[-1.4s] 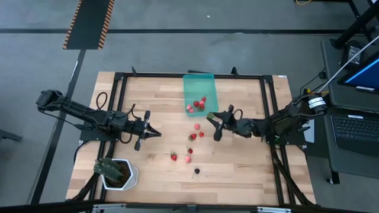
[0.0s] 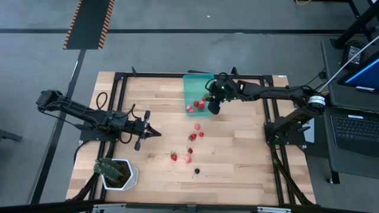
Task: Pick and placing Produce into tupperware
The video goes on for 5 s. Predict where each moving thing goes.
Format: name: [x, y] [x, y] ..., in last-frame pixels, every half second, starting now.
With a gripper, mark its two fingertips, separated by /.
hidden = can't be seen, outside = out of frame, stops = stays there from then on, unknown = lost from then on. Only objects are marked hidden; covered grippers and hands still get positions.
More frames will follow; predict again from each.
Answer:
dark red strawberry: [206, 97] hidden hidden hidden hidden hidden [208, 106] stops
robot's left gripper: [162, 135]/[162, 135] [162, 135]/[161, 136] [162, 134]/[161, 136] [162, 135]/[161, 135] [162, 135]/[161, 135] [163, 129]/[162, 131] [163, 127]/[163, 131] [163, 122]/[163, 127] [170, 127]/[170, 135] [173, 135]/[173, 144] [175, 147]/[173, 155]
robot's right gripper: [206, 100]/[208, 96] [206, 105]/[207, 101] [207, 106]/[208, 102] [206, 108]/[208, 104] [205, 109]/[208, 102] [205, 106]/[208, 99] [203, 107]/[205, 98] [214, 119]/[215, 110] [217, 125]/[218, 116] [217, 129]/[217, 120] [218, 134]/[218, 124]

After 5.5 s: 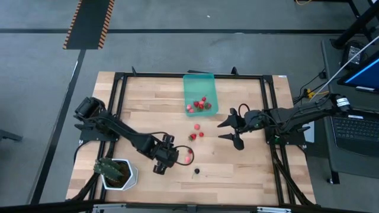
red strawberry: hidden hidden hidden hidden hidden hidden hidden [164, 143] [166, 142] [168, 132] [173, 124]
robot's left gripper: [173, 152]/[171, 160] [174, 152]/[171, 161] [174, 153]/[171, 161] [177, 154]/[174, 162] [175, 155]/[174, 159] [174, 153]/[173, 158] [169, 142]/[168, 147] [166, 140]/[166, 145] [168, 140]/[168, 145] [170, 129]/[170, 134] [173, 122]/[174, 127]

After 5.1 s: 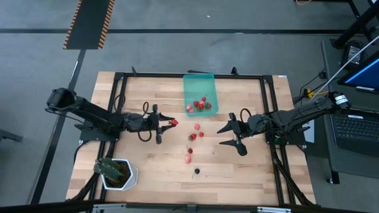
red strawberry: [174, 122] [184, 112] [195, 96] [195, 95] [194, 96] [193, 97] hidden hidden [189, 94] stops
robot's left gripper: [175, 120]/[176, 125] [186, 109]/[186, 114] [197, 94]/[198, 98] [196, 93]/[197, 97] [195, 93]/[196, 97] [193, 96]/[195, 100] [193, 95]/[195, 100] [193, 96]/[195, 102] [192, 107]/[193, 115] [183, 122]/[183, 130] [174, 129]/[173, 138]
robot's right gripper: [220, 144]/[217, 134] [219, 144]/[217, 134] [218, 145]/[216, 135] [218, 145]/[216, 135] [218, 145]/[216, 135] [218, 145]/[216, 135] [218, 145]/[216, 135] [218, 145]/[216, 135] [218, 145]/[217, 135] [217, 144]/[215, 135] [208, 150]/[206, 140]

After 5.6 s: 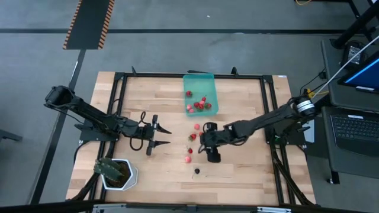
red cherry: [201, 134] hidden hidden hidden hidden hidden [201, 133] [202, 131] [205, 129] [211, 127] [220, 125]
robot's right gripper: [202, 150]/[202, 141] [201, 141]/[202, 132] [201, 140]/[202, 131] [200, 139]/[202, 130] [200, 140]/[201, 131] [201, 135]/[202, 132] [202, 136]/[203, 132] [200, 133]/[201, 129] [202, 130]/[203, 126] [210, 130]/[211, 126] [219, 127]/[219, 123]

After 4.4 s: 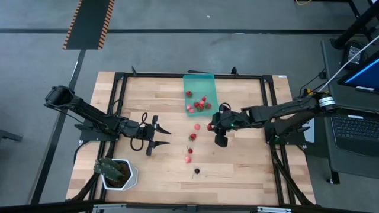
red cherry: [210, 127] [219, 125] [225, 125] [227, 122] [229, 118] [228, 112] [221, 106] hidden hidden hidden hidden
robot's right gripper: [209, 130]/[209, 126] [217, 128]/[218, 124] [225, 128]/[224, 124] [228, 128]/[227, 124] [227, 119]/[228, 115] [228, 115]/[229, 112] [220, 108]/[222, 105] [208, 101]/[210, 98] [205, 94]/[207, 92] [203, 95]/[205, 92] [202, 96]/[204, 94]

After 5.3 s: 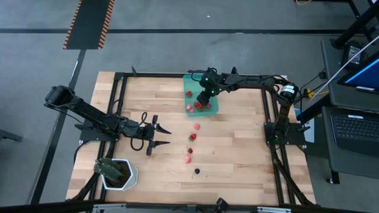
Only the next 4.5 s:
robot's left gripper: [172, 134]/[170, 142] [172, 133]/[171, 141] [172, 133]/[171, 142] [172, 133]/[171, 141] [172, 131]/[171, 140] [172, 132]/[171, 141] [180, 138]/[179, 146] [180, 147]/[178, 155] stops
robot's right gripper: [201, 97]/[204, 94] [199, 96]/[202, 93] [196, 105]/[197, 101] [207, 118]/[208, 113] [224, 124]/[224, 118] [227, 128]/[227, 122] [227, 127]/[227, 122] [228, 135]/[227, 131] [221, 148]/[220, 143] [210, 161]/[210, 156]

